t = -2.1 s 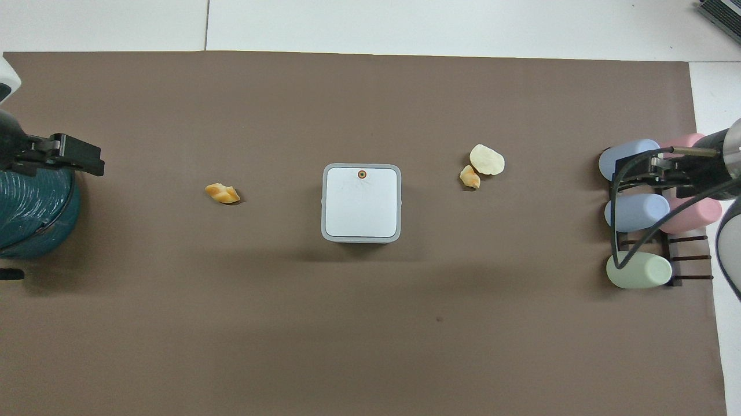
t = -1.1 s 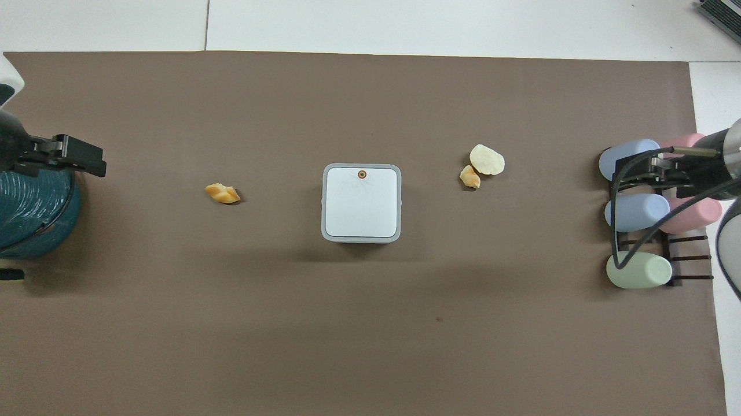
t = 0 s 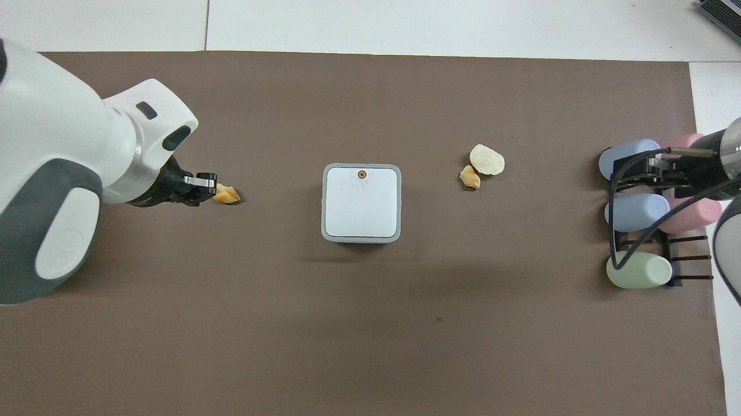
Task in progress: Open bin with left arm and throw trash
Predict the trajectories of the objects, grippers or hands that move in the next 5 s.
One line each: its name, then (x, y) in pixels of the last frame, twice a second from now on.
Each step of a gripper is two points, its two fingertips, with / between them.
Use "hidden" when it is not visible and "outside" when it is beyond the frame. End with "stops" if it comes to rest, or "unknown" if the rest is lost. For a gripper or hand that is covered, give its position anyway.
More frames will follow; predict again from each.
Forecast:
white bin lid: (361, 203) (361, 203) (361, 203) (361, 203) (361, 203) (361, 212) (361, 227) stops
robot's left gripper: (192, 198)/(191, 198) (281, 185)/(281, 185) (320, 162)/(319, 162) (349, 170)/(349, 171) (363, 178)/(362, 178) (350, 181)/(350, 181) (255, 160)/(254, 160) (171, 149)/(157, 151) (162, 128)/(106, 129) (179, 136)/(133, 137) (200, 159)/(160, 159)
robot's right gripper: (678, 190)/(616, 181) (677, 184)/(616, 175) (676, 184)/(615, 175) (676, 184)/(614, 175) (674, 182)/(613, 173) (672, 175)/(612, 167) (640, 169)/(584, 163) (603, 153)/(554, 148) (556, 142)/(513, 149) (519, 152)/(485, 164) (495, 153)/(485, 156)

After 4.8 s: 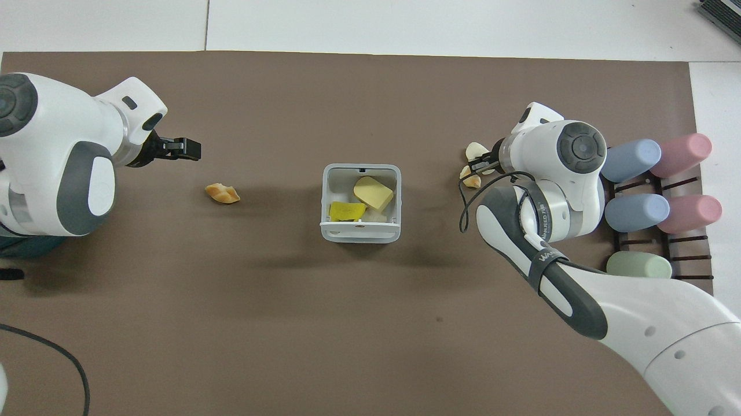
oblong orange food scrap: (222, 193) (222, 193) (222, 193) (222, 200) (218, 192) (216, 177) (269, 178) (330, 190) (343, 199) (341, 209) (342, 213)
pale oval chip: (480, 157) (480, 156) (444, 144) (378, 170) (367, 181) (363, 186) stops
small tan food scrap: (469, 177) (469, 177) (469, 177) hidden hidden hidden (469, 177) (469, 177) (469, 176) (468, 166) (441, 149)
robot's left gripper: (192, 153)/(150, 153) (224, 174)/(189, 173) (240, 190)/(208, 187) (235, 195)/(213, 193) (226, 192)/(221, 191) (215, 169)/(210, 169) (281, 173)/(276, 174) (344, 186)/(339, 187) (357, 183)/(320, 192) (265, 157)/(219, 170) (111, 165)/(58, 171)
robot's right gripper: (496, 155)/(480, 161) (492, 140)/(486, 141) (441, 150)/(436, 151) (396, 172)/(390, 173) (391, 183)/(369, 190) (420, 169)/(377, 181) (480, 145)/(438, 155) (496, 156)/(459, 170) (493, 168)/(463, 180) (479, 166)/(474, 169) (441, 149)/(438, 150)

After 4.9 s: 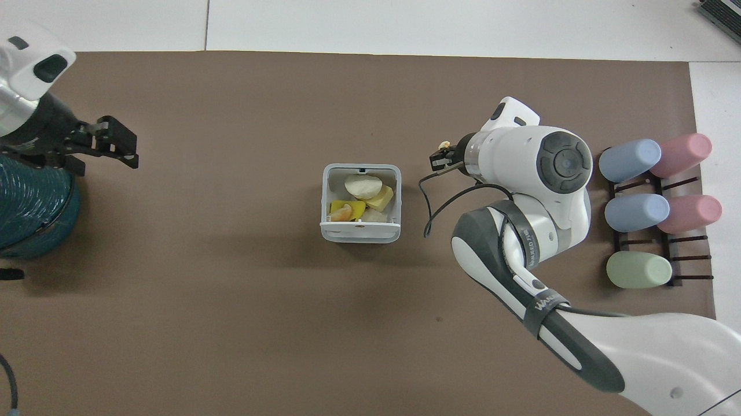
small tan food scrap: (447, 150) (413, 143) hidden (342, 232) stops
robot's left gripper: (131, 161)/(80, 168) (100, 167)/(45, 169) (111, 170)/(50, 171) (109, 168)/(48, 169) (108, 167)/(46, 169) (108, 166)/(46, 168) (108, 166)/(46, 168) (108, 166)/(46, 168) (108, 166)/(46, 168) (108, 166)/(46, 168) (103, 165)/(40, 167)
robot's right gripper: (454, 152)/(451, 153) (389, 152)/(387, 153) (377, 180)/(366, 182) (391, 182)/(355, 188) (445, 155)/(397, 158) (534, 153)/(477, 150) (607, 151)/(548, 145) (709, 161)/(644, 152) (727, 187)/(659, 177) (715, 195)/(648, 186) (695, 195)/(629, 188)

